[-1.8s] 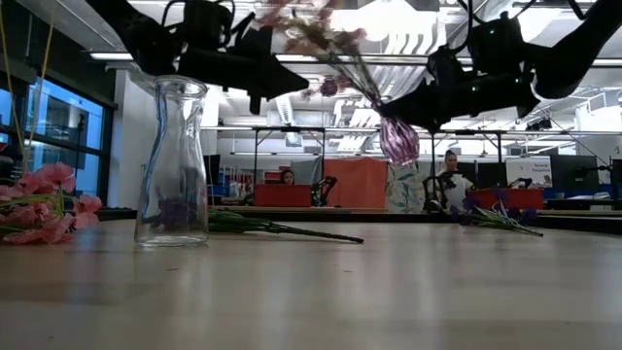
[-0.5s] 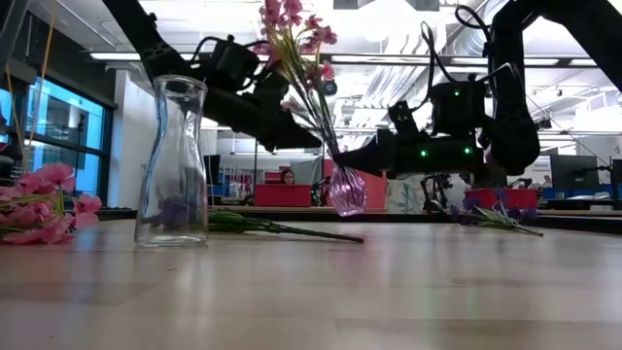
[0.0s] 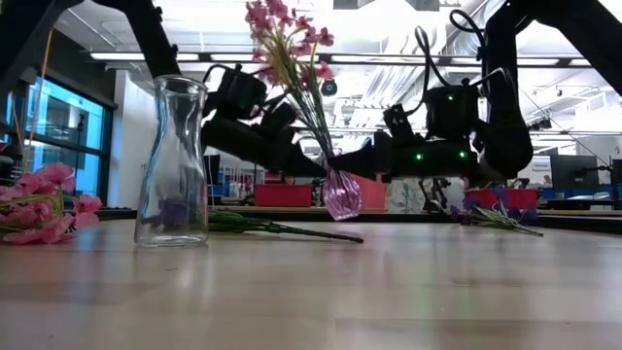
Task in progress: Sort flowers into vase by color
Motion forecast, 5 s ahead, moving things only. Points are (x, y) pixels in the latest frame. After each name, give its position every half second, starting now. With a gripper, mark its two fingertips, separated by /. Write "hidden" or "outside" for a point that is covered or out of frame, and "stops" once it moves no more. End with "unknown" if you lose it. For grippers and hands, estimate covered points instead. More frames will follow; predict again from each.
small pink glass vase: (340, 191) (341, 194) (340, 196) (340, 196) (334, 198) stops
pink flower bunch: (300, 83) (300, 87) (302, 89) (305, 89) (354, 80) (369, 77) (363, 78) (336, 81) (334, 82) stops
robot's left gripper: (328, 176)/(328, 176) (330, 174)/(330, 174) (330, 174)/(330, 174) (331, 174)/(331, 174) (334, 170)/(334, 170) (329, 173)/(329, 173) (327, 178)/(327, 178) (322, 186)/(322, 186) (312, 175)/(312, 175) (294, 157)/(294, 157) (266, 142)/(266, 142)
robot's right gripper: (330, 163)/(332, 164) (329, 171)/(332, 172) (329, 174)/(332, 176) (329, 173)/(332, 176) (327, 175)/(333, 181) (326, 170)/(332, 179) (326, 163)/(332, 173) (312, 165)/(319, 175) (312, 162)/(320, 172) (319, 143)/(327, 153) (336, 121)/(341, 133)

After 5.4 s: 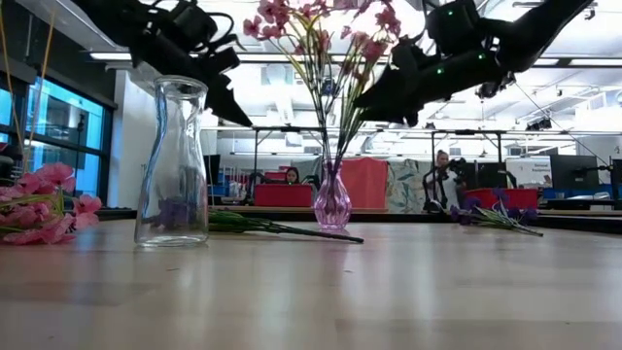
pink flower bunch: (41, 205) (41, 205) (41, 205) (41, 205) (41, 205) (41, 205) (41, 205) (41, 205) (41, 205) (43, 205) (66, 163)
robot's left gripper: (250, 125)/(250, 125) (246, 123)/(246, 123) (240, 129)/(240, 129) (167, 133)/(167, 133) (33, 132)/(33, 132) outside outside outside outside outside outside
robot's right gripper: (353, 105)/(359, 118) (374, 104)/(379, 116) (416, 86)/(416, 106) (480, 67)/(466, 102) (431, 41)/(431, 84) (412, 39)/(417, 92) (481, 71)/(472, 122) (478, 87)/(467, 133) (477, 87)/(467, 133) (469, 92)/(461, 135) (466, 93)/(459, 135)

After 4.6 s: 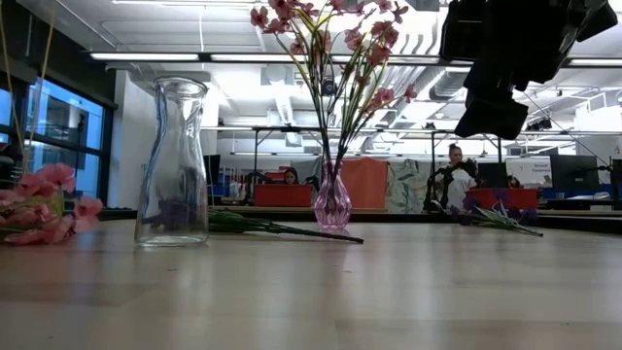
pink flower bunch: (43, 205) (72, 153) (128, 79) (196, 10) (222, 5) (250, 8) (271, 13) (277, 15) (289, 13) (296, 4) (291, 4)
robot's right gripper: (468, 92)/(461, 135) (466, 93)/(459, 135) (449, 56)/(439, 106) outside outside outside outside outside outside outside outside

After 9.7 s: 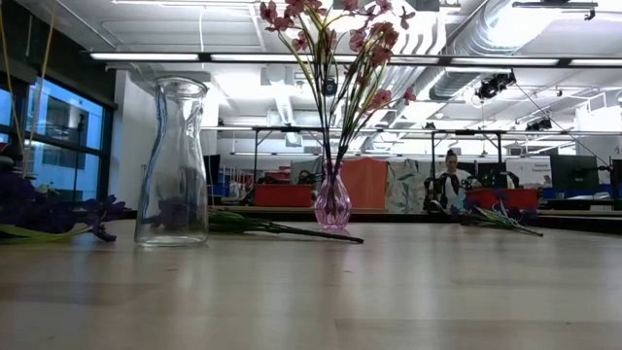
pink flower bunch: hidden hidden hidden hidden hidden hidden hidden (371, 51) (342, 63) (336, 70) (335, 75)
robot's left gripper: outside outside outside outside outside outside outside outside outside stops
robot's right gripper: outside outside outside outside outside outside outside outside (316, 11)/(316, 11) (315, 33)/(315, 33) (316, 42)/(316, 42)

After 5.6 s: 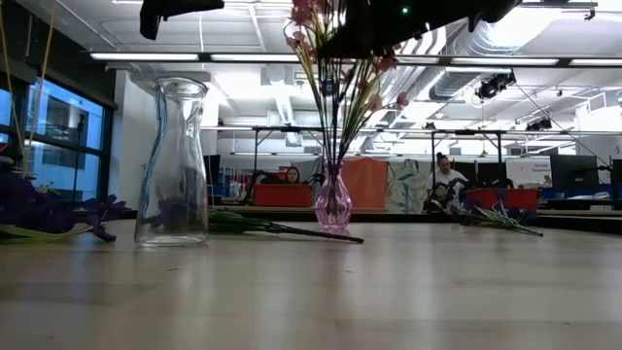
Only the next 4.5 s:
small pink glass vase: (332, 197) (333, 197) (333, 197) (334, 197) (334, 197) (331, 197) (315, 197) (297, 198) (284, 198) (271, 198)
pink flower bunch: (342, 85) (341, 85) (341, 86) (341, 85) (340, 85) (336, 85) (323, 89) (319, 98) (322, 106) (325, 115)
pink flower bunch: (335, 82) (337, 83) (338, 85) (341, 84) (341, 84) (339, 82) (334, 82) (334, 88) (338, 98) (342, 108)
robot's left gripper: (225, 3)/outside (226, 1)/outside (226, 1)/outside (226, 4)/outside (224, 8)/outside (225, 12)/outside (225, 11)/outside (227, 8)/outside (236, 45)/(243, 32) (234, 53)/(241, 41)
robot's right gripper: (320, 54)/(320, 54) (319, 60)/(327, 66) (316, 60)/(334, 76) (335, 18)/(349, 44) outside/(356, 24) (349, 27)/(350, 29) (348, 51)/(348, 51) (346, 46)/(346, 46) (348, 46)/(348, 46) (332, 62)/(332, 62)

